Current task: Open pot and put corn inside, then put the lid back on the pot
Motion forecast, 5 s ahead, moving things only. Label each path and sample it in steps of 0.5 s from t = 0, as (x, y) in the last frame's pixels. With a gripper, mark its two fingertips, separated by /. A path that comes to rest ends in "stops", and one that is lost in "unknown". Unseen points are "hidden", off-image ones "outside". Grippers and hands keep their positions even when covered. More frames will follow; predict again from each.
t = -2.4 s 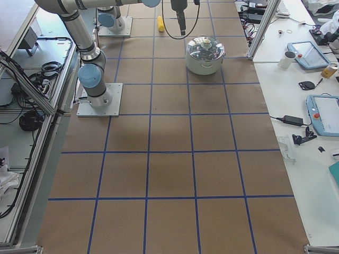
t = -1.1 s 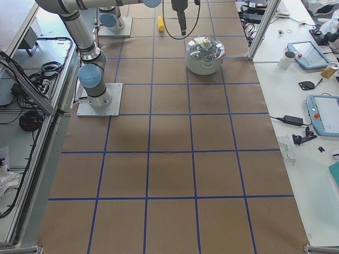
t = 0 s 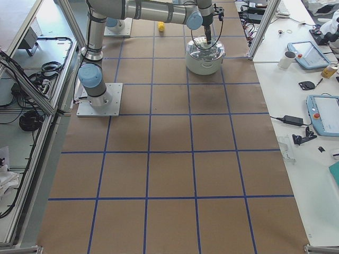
glass pot lid: (206, 48) (206, 48) (205, 46) (205, 43) (205, 39) (201, 37) (195, 36) (189, 35) (187, 35) stops
yellow corn cob: (160, 24) (160, 24) (160, 24) (160, 24) (160, 24) (160, 24) (160, 24) (160, 24) (159, 22) (158, 20) (166, 10)
robot's left gripper: outside/(180, 1) (163, 1)/(175, 3) (159, 5)/(171, 7) (158, 13)/(169, 15) (157, 20)/(167, 20) (154, 23)/(165, 24) (156, 25)/(166, 26) (154, 27)/(165, 29) (155, 28)/(163, 29) (154, 24)/(159, 26) (162, 13)/(167, 14)
robot's right gripper: (208, 35)/(209, 44) (206, 40)/(207, 49) (206, 42)/(207, 49) (206, 42)/(207, 47) (207, 36)/(208, 41) (201, 31)/(202, 36) (196, 30)/(197, 35) (188, 28)/(189, 33) stops

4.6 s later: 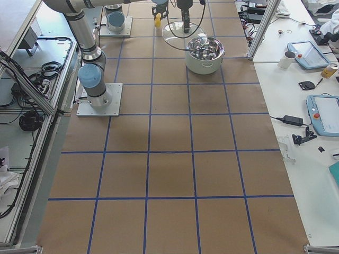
yellow corn cob: (158, 20) (169, 8) (182, 6) (195, 5) (203, 14) (208, 26) (209, 33) (209, 40) (209, 45) (209, 45) (209, 48)
robot's left gripper: (154, 22)/(159, 23) (164, 12)/(169, 13) (177, 8)/(181, 9) (194, 8)/(199, 8) (202, 18)/(207, 18) (205, 31)/(210, 30) (206, 39)/(211, 38) (206, 44)/(211, 43) (206, 46)/(211, 45) stops

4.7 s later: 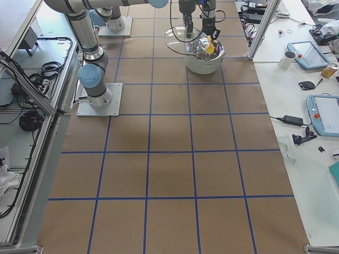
glass pot lid: (187, 40) (187, 40) (188, 40) (193, 40) (198, 39) (202, 40) (203, 42) (204, 44) (205, 45) stops
yellow corn cob: (210, 45) (208, 50) (206, 54) stops
robot's left gripper: (207, 47)/(212, 46) (206, 47)/(211, 46) (202, 45)/(214, 44) (200, 37)/(214, 36) (194, 24)/(208, 24) (185, 6)/(198, 7) outside outside outside outside outside
robot's right gripper: (188, 32)/(189, 38) (188, 32)/(189, 38) (188, 32)/(189, 38) (188, 33)/(190, 38) (196, 34)/(198, 39) (203, 32)/(204, 37) (206, 37)/(206, 42) (206, 39)/(206, 44) (205, 40)/(205, 45) stops

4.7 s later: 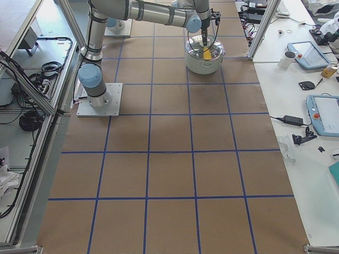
robot's right gripper: (206, 42)/(206, 47) (206, 42)/(206, 47) (207, 42)/(207, 47) (207, 42)/(207, 48) (206, 37)/(207, 46) (199, 26)/(200, 35) (184, 22)/(183, 31) (180, 23)/(179, 33) stops

